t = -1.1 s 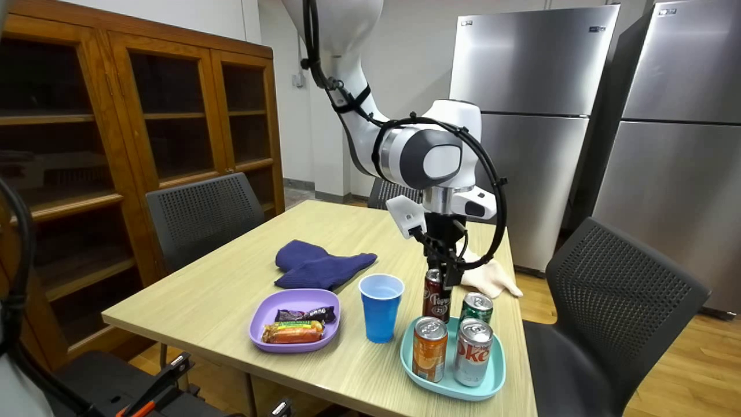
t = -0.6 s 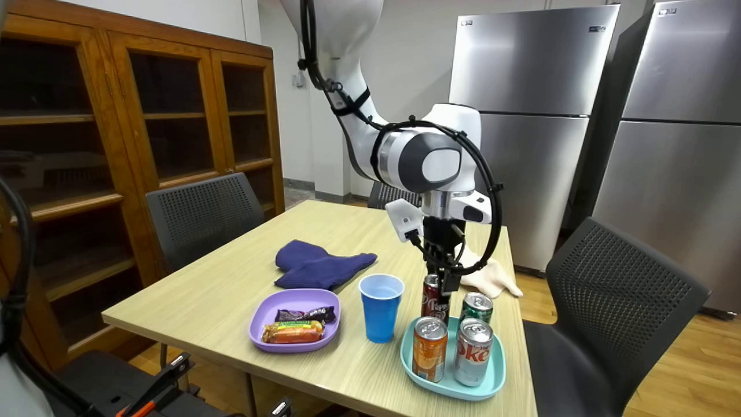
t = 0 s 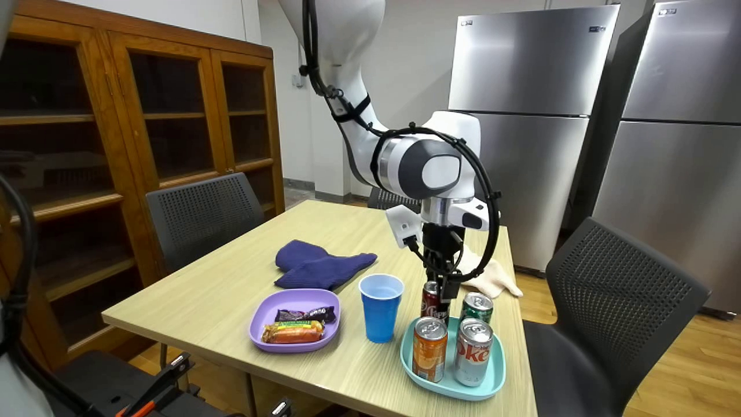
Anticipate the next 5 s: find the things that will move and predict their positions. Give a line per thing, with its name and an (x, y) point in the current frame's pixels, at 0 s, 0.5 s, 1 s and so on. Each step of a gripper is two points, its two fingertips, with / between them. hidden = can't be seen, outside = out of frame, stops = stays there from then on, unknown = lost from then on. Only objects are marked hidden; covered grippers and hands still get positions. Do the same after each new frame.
gripper: (442, 311)/(431, 294) (446, 319)/(433, 302) (446, 320)/(434, 303) (450, 319)/(437, 302) (449, 318)/(436, 301) (445, 316)/(432, 300) (449, 317)/(429, 293) (451, 311)/(431, 288) (455, 293)/(435, 270) (450, 269)/(427, 247) (431, 243)/(403, 224)

